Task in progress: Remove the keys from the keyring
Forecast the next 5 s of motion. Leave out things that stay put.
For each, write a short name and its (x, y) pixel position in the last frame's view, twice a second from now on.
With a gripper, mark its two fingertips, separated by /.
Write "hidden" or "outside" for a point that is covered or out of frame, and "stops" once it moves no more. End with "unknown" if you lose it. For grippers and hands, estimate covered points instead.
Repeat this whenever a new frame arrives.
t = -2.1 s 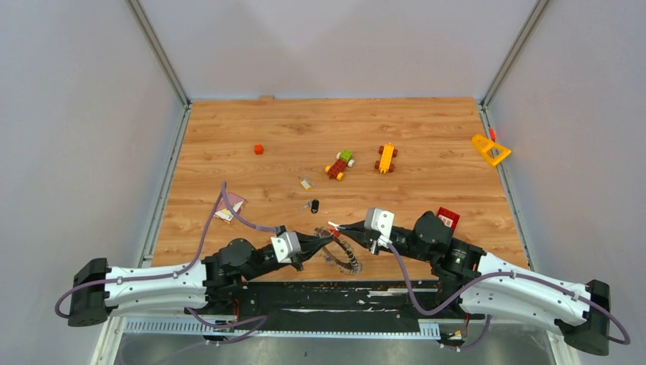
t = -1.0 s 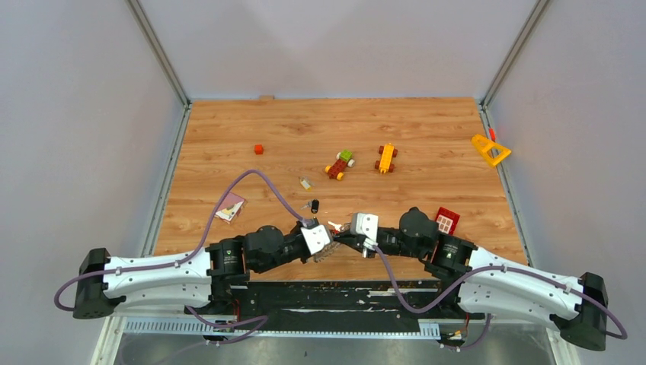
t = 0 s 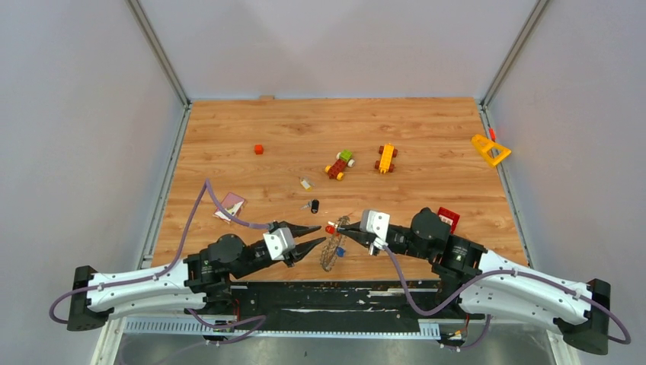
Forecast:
large metal keyring with keys: (334, 243) (336, 247) (337, 250) (338, 259) (339, 256) (340, 253) stops
robot's left gripper: (322, 228)/(326, 237) (325, 232)/(328, 240) (336, 238)/(339, 246) (337, 238)/(340, 246) (341, 244)/(341, 244) (339, 239)/(339, 239) (337, 237)/(337, 237) (337, 238)/(337, 240) (326, 232)/(328, 239) (327, 238)/(329, 244) (334, 239)/(335, 244)
robot's right gripper: (338, 229)/(338, 228) (341, 237)/(341, 236) (341, 240)/(341, 239) (341, 244)/(341, 242) (341, 244)/(341, 242) (342, 240)/(342, 239) (339, 240)/(339, 238) (338, 240)/(338, 238) (340, 235)/(340, 233) stops

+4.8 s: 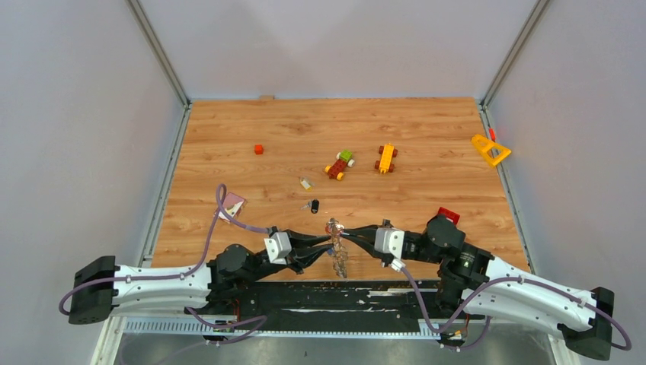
robot's left gripper: (332, 238)/(334, 243) (334, 239)/(336, 244) (335, 239)/(336, 244) (336, 241)/(336, 241) (334, 237)/(334, 237) (330, 233)/(330, 233) (331, 234)/(331, 234) (329, 235)/(329, 235) (326, 236)/(326, 236) (316, 227)/(320, 237) (319, 236)/(322, 243)
robot's right gripper: (340, 233)/(341, 232) (339, 236)/(340, 234) (338, 238)/(338, 237) (337, 240)/(337, 238) (339, 239)/(339, 237) (340, 238)/(340, 236) (335, 237)/(335, 236) (330, 236)/(330, 235) (327, 239)/(327, 238) (331, 237)/(331, 236) (332, 236)/(332, 234)

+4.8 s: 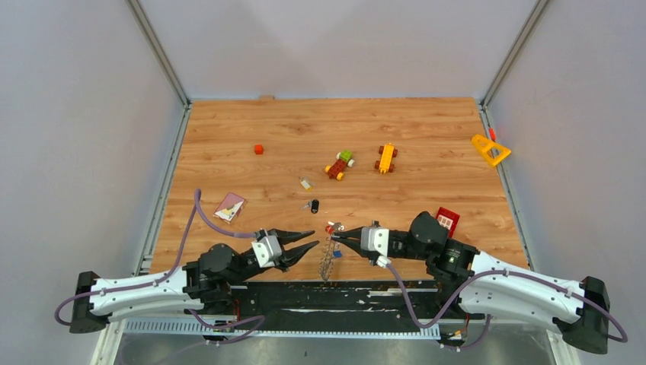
robot's left gripper: (316, 232)/(319, 240) (324, 236)/(327, 243) (327, 237)/(329, 243) (330, 240)/(331, 242) (329, 240)/(329, 240) (324, 235)/(324, 235) stops

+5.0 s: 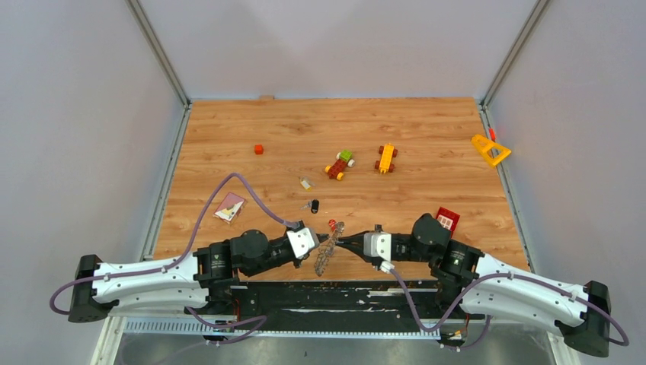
large metal keyring with keys: (329, 248) (330, 249) (328, 249) (330, 246) (329, 250) (328, 254) stops
robot's left gripper: (328, 235)/(328, 235) (329, 239)/(329, 239) (328, 239)/(328, 239) (326, 236)/(326, 236) (325, 231)/(325, 231) (316, 229)/(319, 233) (326, 237)/(328, 243) (333, 242)/(335, 248) (336, 245)/(336, 245) stops

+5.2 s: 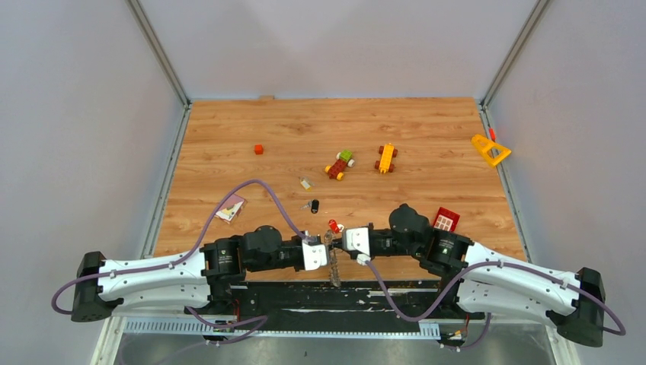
robot's left gripper: (333, 248)/(333, 248) (328, 240)/(328, 240) (323, 229)/(324, 234) (326, 231)/(329, 240) (335, 237)/(337, 247) (337, 244)/(337, 244) (336, 246)/(336, 246) stops

